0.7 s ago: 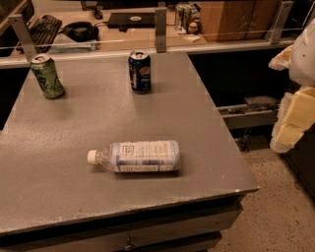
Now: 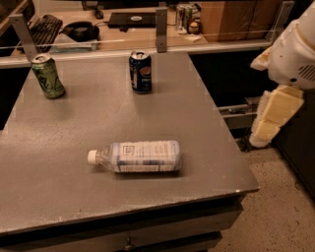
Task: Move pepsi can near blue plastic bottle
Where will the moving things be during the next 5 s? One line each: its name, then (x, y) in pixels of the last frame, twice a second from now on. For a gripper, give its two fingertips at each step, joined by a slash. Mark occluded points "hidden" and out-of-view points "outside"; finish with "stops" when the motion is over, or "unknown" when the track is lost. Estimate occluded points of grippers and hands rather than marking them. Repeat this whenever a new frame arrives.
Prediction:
blue pepsi can: (140, 72) (140, 72) (140, 72) (140, 72) (140, 72) (141, 71) (142, 70) (145, 68) (150, 69) (155, 77) (162, 93)
robot gripper: (255, 142)/(253, 66) (225, 120)/(228, 56) (194, 99)/(202, 45) (166, 82)/(179, 40) (145, 77)/(161, 43) (140, 75)/(151, 49) (135, 73)/(141, 54) (134, 70)/(137, 56) (138, 72)/(142, 56) (144, 81)/(146, 63) (151, 99)/(152, 77)

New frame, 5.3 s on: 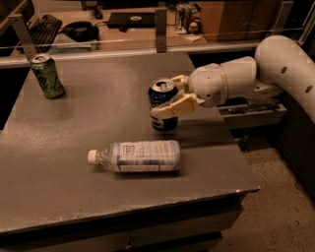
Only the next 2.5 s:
blue pepsi can: (163, 105) (165, 115) (168, 122) (171, 124) stops
robot gripper: (154, 113)/(152, 89) (157, 125)/(152, 99) (162, 137)/(153, 103) (182, 148)/(163, 92) (209, 136)/(196, 79) (230, 124)/(224, 69)

